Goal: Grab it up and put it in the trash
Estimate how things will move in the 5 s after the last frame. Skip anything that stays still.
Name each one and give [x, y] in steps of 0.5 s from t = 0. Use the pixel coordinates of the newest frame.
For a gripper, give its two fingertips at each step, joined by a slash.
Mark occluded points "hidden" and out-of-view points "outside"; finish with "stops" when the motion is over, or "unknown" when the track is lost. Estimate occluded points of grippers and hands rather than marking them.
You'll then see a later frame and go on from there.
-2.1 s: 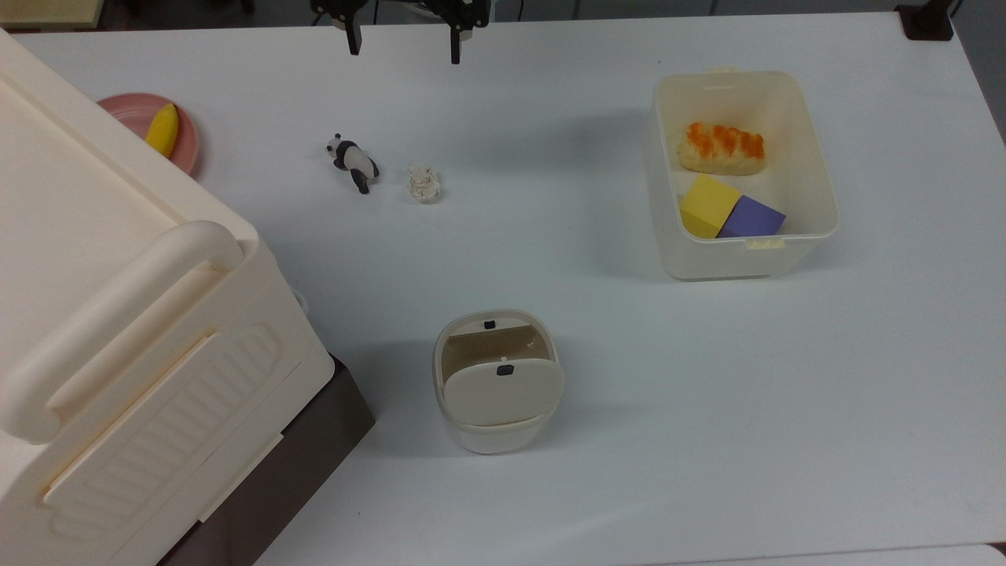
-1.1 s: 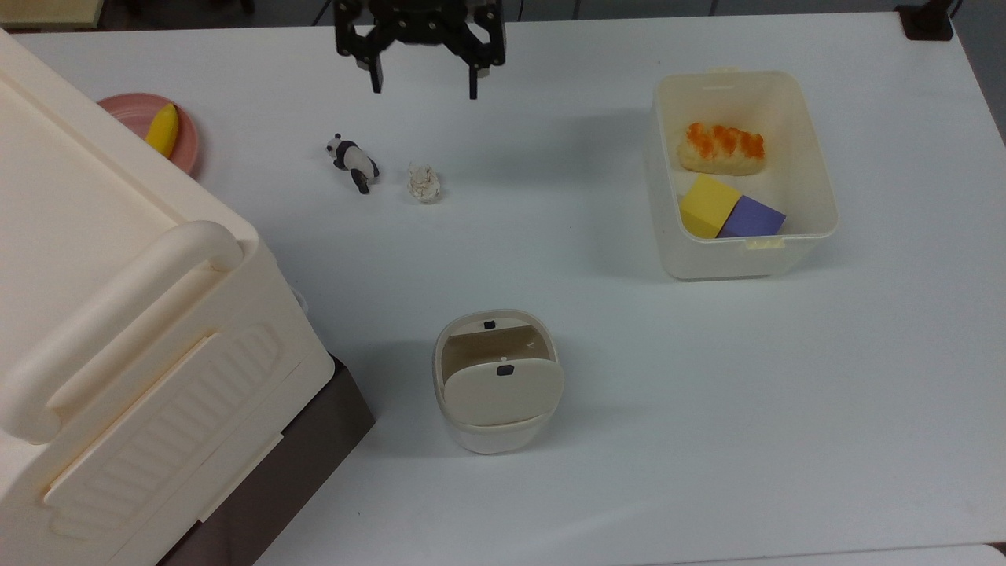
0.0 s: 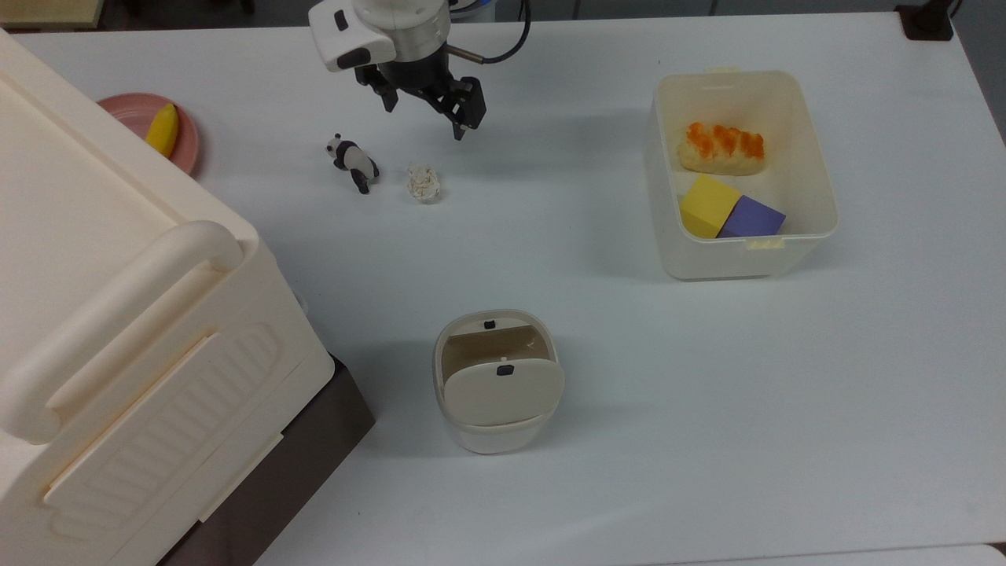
gripper: [395, 108]/[459, 133] [366, 138]/[426, 164] [366, 158]/[424, 183] [381, 166]/[440, 189] [388, 174]/[447, 194] [395, 189]/[448, 203] [418, 201]/[425, 203] [420, 208]/[422, 208] [412, 207]/[430, 211] [390, 187]/[452, 202] [391, 163]/[446, 193]

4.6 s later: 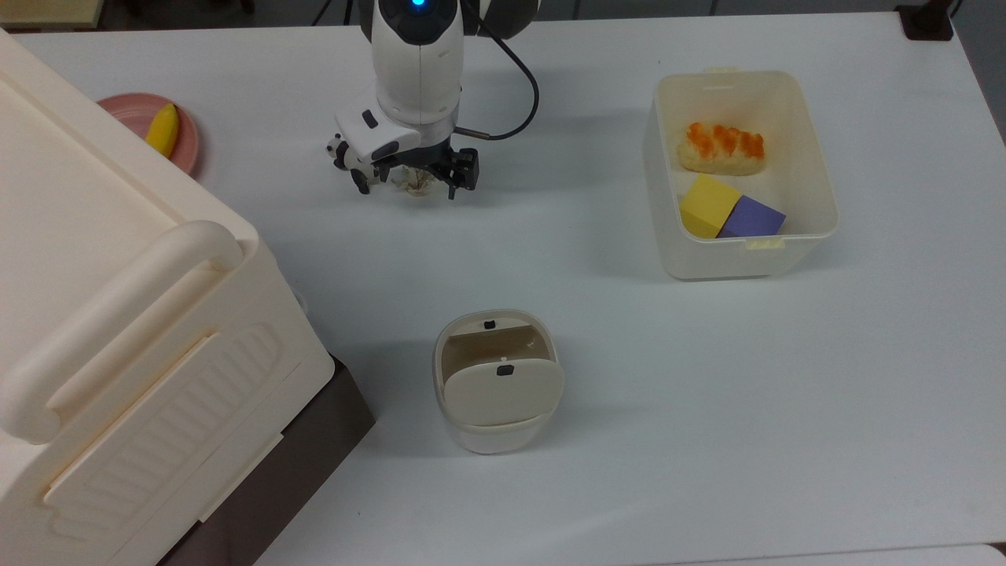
crumpled white paper ball: [417, 179] [417, 179] [417, 179] [418, 184] [426, 200] [443, 225] [481, 270] [499, 328] [492, 357] [482, 371] [481, 371]
gripper: [389, 179]/[451, 194] [390, 162]/[444, 193] [394, 163]/[444, 198] [415, 191]/[433, 203] [418, 203]/[429, 210] [432, 235]/[444, 239] [471, 283]/[486, 284] [494, 355]/[509, 354] [465, 359]/[543, 351] [447, 328]/[534, 321] [398, 126]/[487, 130]

